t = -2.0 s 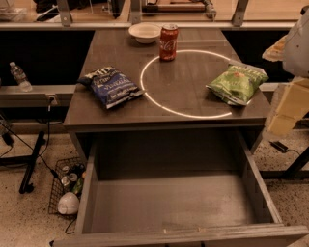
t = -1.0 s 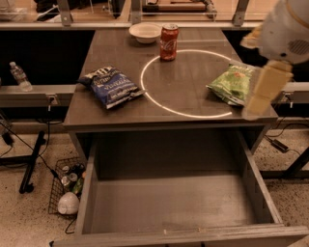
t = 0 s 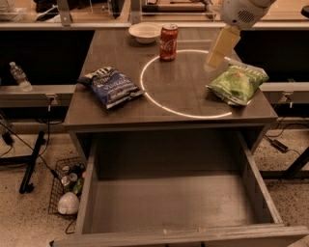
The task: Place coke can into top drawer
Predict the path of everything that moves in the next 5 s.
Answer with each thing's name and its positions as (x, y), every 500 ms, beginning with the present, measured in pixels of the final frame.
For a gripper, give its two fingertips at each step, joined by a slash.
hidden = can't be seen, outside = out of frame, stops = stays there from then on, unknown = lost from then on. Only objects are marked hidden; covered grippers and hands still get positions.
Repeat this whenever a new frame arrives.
red coke can: (168, 42) (168, 42) (168, 42) (168, 42) (168, 42) (168, 42) (168, 41) (167, 43) (176, 48) (188, 56) (194, 65)
robot gripper with yellow fingers: (208, 69)/(214, 10) (192, 69)/(204, 18) (174, 65)/(191, 23) (160, 61)/(179, 24) (152, 56)/(170, 26) (156, 48)/(164, 32) (157, 44)/(163, 35) (158, 47)/(163, 37) (167, 53)/(171, 41) (179, 60)/(183, 48) (185, 70)/(189, 57)

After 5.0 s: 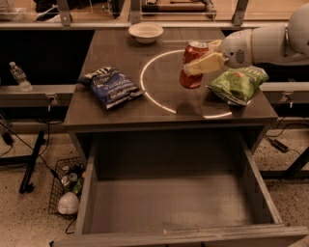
red coke can: (194, 65) (210, 80) (227, 101) (244, 125) (242, 142) (230, 154) (218, 167) (209, 169) (202, 166) (200, 169) (200, 171)
robot gripper with yellow fingers: (185, 70)/(189, 57) (200, 86)/(205, 71) (217, 109)/(222, 90) (234, 135)/(239, 112) (233, 152)/(237, 129) (222, 165)/(225, 143) (211, 178)/(213, 156) (201, 179)/(205, 158) (194, 177)/(199, 154) (194, 181)/(205, 145) (205, 193)/(220, 137)

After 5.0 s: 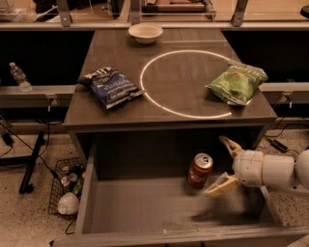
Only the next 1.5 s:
robot gripper with yellow fingers: (205, 193)/(220, 137) (236, 180)/(254, 135) (270, 155)/(278, 130) (291, 135)/(290, 126)

